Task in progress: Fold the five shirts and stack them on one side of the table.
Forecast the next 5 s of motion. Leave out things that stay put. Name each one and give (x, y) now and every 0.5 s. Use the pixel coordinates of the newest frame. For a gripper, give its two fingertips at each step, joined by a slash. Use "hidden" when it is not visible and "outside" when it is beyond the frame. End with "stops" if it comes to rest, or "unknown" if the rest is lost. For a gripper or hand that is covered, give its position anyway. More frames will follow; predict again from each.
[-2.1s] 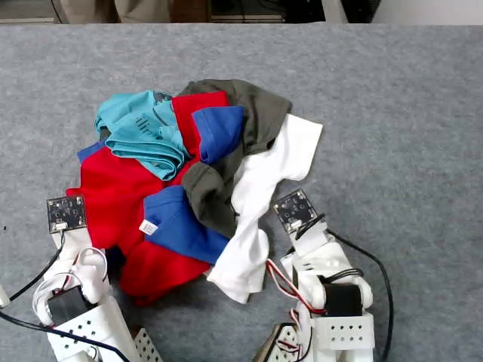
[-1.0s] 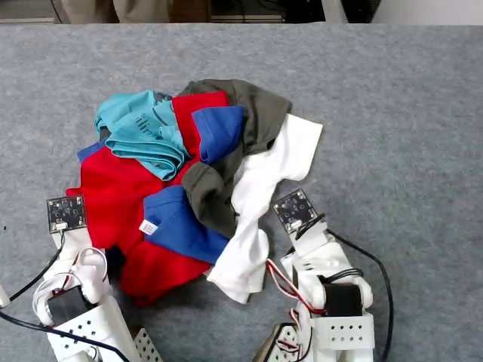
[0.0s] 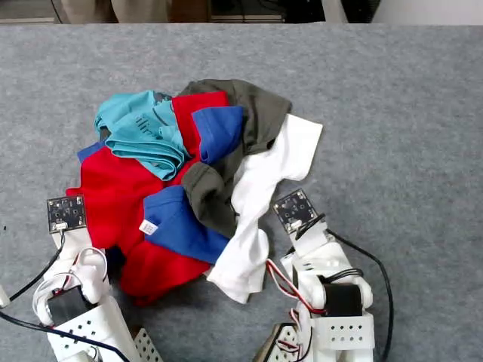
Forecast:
right gripper: (293, 255)/(301, 251) (293, 255)/(301, 251) (293, 255)/(301, 251) (295, 248)/(304, 245) (304, 236)/(313, 233) (316, 222)/(325, 218) (312, 205)/(321, 202) (291, 195)/(301, 190) (270, 192)/(282, 184) (231, 182)/(245, 170) (216, 179)/(232, 166)

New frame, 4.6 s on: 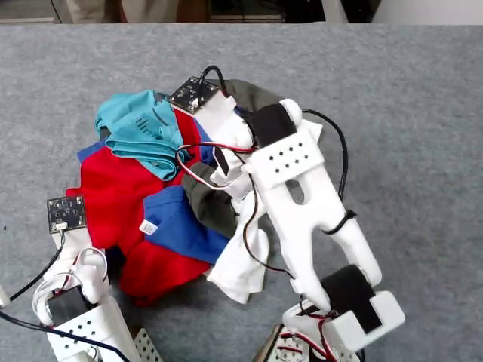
right gripper: (223, 179)/(238, 167) (214, 179)/(230, 166) (205, 179)/(223, 164) (200, 181)/(219, 164) (198, 184)/(219, 166) (187, 181)/(208, 163) (178, 177)/(198, 159) (176, 171)/(197, 153) (181, 174)/(197, 160) (193, 167)/(202, 160) (218, 116)/(227, 111)

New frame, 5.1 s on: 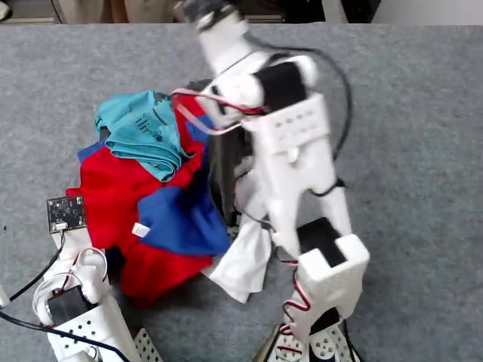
olive green shirt: (235, 140) (240, 134) (246, 148) (246, 148) (246, 148) (252, 137) (260, 123) (378, 137) (428, 137) (427, 132) (424, 134)
turquoise shirt: (143, 134) (143, 134) (143, 134) (143, 134) (143, 134) (142, 131) (141, 129) (207, 119) (237, 116) (239, 118) (241, 119)
red shirt: (147, 207) (147, 207) (149, 207) (149, 207) (149, 207) (150, 205) (153, 203) (227, 193) (258, 193) (260, 198) (261, 200)
blue shirt: (188, 193) (190, 192) (196, 196) (196, 196) (196, 196) (199, 187) (202, 175) (286, 176) (323, 182) (327, 190) (331, 195)
white shirt: (258, 205) (258, 205) (258, 209) (258, 209) (258, 209) (257, 210) (255, 211) (244, 224) (241, 231) stops
left gripper: (97, 262)/(107, 260) (97, 262)/(107, 260) (97, 262)/(107, 260) (97, 262)/(107, 260) (97, 262)/(107, 260) (97, 262)/(107, 260) (97, 262)/(107, 260) (97, 262)/(107, 260) (97, 262)/(107, 260) (92, 255)/(104, 251) (86, 218)/(118, 214)
right gripper: (228, 102)/(237, 97) (235, 54)/(246, 50) (232, 59)/(260, 48) (238, 108)/(262, 99) (243, 158)/(264, 150) (270, 121)/(286, 116) (302, 63)/(312, 61) outside outside (473, 26)/(481, 30) (465, 42)/(475, 46)

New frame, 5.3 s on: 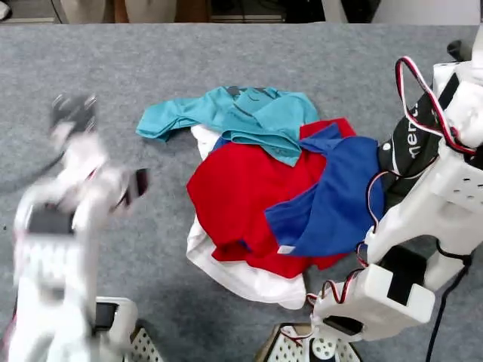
olive green shirt: (423, 138) (423, 138) (419, 140) (368, 137) (265, 149) (244, 152) (244, 152) (244, 150) (247, 140) (264, 118) (282, 97)
turquoise shirt: (241, 119) (241, 119) (239, 121) (212, 90) (166, 78) (151, 75) stops
red shirt: (262, 201) (262, 201) (264, 201) (211, 170) (123, 160) (99, 162) (97, 162) (96, 163) (96, 163) (99, 163) (101, 162)
blue shirt: (333, 197) (333, 198) (332, 198) (266, 164) (180, 144) (154, 142) (154, 142) (155, 143) (157, 144) (166, 147) (176, 150)
white shirt: (241, 232) (241, 232) (241, 232) (195, 211) (133, 187) (115, 183) (115, 183) (115, 183) (114, 182) (108, 180) (103, 178)
left gripper: (89, 181)/(146, 178) (195, 151)/(249, 160) (209, 155)/(255, 157) (149, 127)/(178, 126) (47, 129)/(77, 115) (22, 132)/(49, 115) (24, 146)/(68, 123) (31, 163)/(78, 145) (45, 166)/(92, 150) (100, 160)/(147, 144) (155, 154)/(203, 139)
right gripper: (461, 51)/(471, 55) (457, 55)/(467, 59) (453, 63)/(463, 67) (468, 78)/(478, 84) outside (436, 92)/(472, 102) (258, 130)/(290, 118) (234, 137)/(256, 131) (257, 116)/(268, 114) (288, 74)/(298, 73) (318, 31)/(329, 32)

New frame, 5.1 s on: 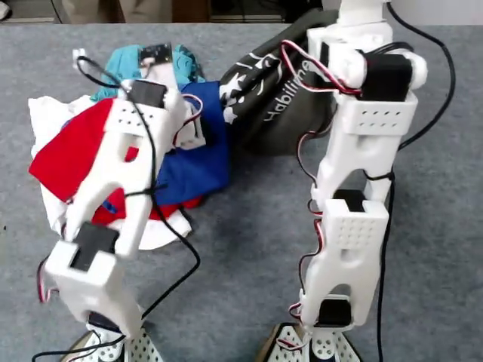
olive green shirt: (285, 93) (314, 101) (344, 110) (349, 116) (329, 125) (309, 134) stops
turquoise shirt: (151, 75) (153, 80) (154, 84) (155, 84) (155, 84) (155, 84) (152, 88) (114, 108) (106, 111) (106, 111) (76, 119)
red shirt: (102, 162) (98, 169) (95, 176) (94, 177) (91, 165) (88, 152) (72, 177) (28, 202) (11, 230) (15, 235) (16, 236)
blue shirt: (177, 151) (138, 141) (98, 131) (93, 133) (123, 134) (154, 134) (102, 147) (30, 169) (8, 179) (14, 179) (13, 182)
white shirt: (102, 177) (105, 179) (109, 180) (109, 180) (107, 179) (104, 179) (102, 186) (61, 196) (41, 196) (41, 196) (43, 199)
left gripper: (166, 152)/(214, 138) (107, 151)/(140, 140) (48, 150)/(66, 143) (45, 147)/(63, 138) (102, 130)/(129, 111) (158, 113)/(195, 83) (94, 136)/(112, 130) (8, 160)/(22, 150) (0, 173)/(9, 157) (88, 120)/(123, 101) (91, 130)/(108, 121)
right gripper: (325, 23)/(335, 23) (381, 33)/(391, 35) (438, 43)/(448, 47) (447, 54)/(457, 58) (390, 82)/(403, 84) (334, 109)/(349, 111) (332, 119)/(347, 121) (332, 119)/(347, 121) (332, 119)/(347, 121) (332, 99)/(346, 99) (332, 94)/(346, 94)

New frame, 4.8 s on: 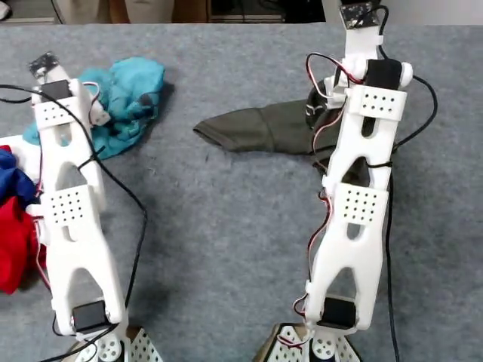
turquoise shirt: (103, 111) (46, 129) (20, 139) (13, 171) (17, 124) (22, 102) (27, 102) (33, 102) stops
red shirt: (15, 235) (18, 237) (19, 241) (27, 226) (33, 166) (39, 139) (44, 140) (50, 142) stops
blue shirt: (14, 179) (13, 185) (14, 187) (23, 180) (25, 152) (29, 142) (33, 146) (38, 150) stops
white shirt: (41, 196) (46, 203) (47, 205) (48, 202) (48, 176) (51, 163) (57, 160) (63, 158) stops
left gripper: (91, 130)/(108, 121) outside outside outside (8, 147)/(24, 139) (6, 148)/(26, 137) (3, 151)/(31, 135) (1, 154)/(35, 133) (21, 172)/(58, 150) (49, 197)/(87, 175) (77, 221)/(116, 200)
right gripper: (334, 95)/(347, 95) (330, 94)/(344, 93) (315, 94)/(328, 91) (305, 94)/(318, 90) (305, 94)/(318, 90) (307, 100)/(323, 95) (312, 112)/(332, 104) (317, 124)/(341, 112) (328, 129)/(352, 119) (340, 133)/(365, 125) (352, 137)/(377, 131)

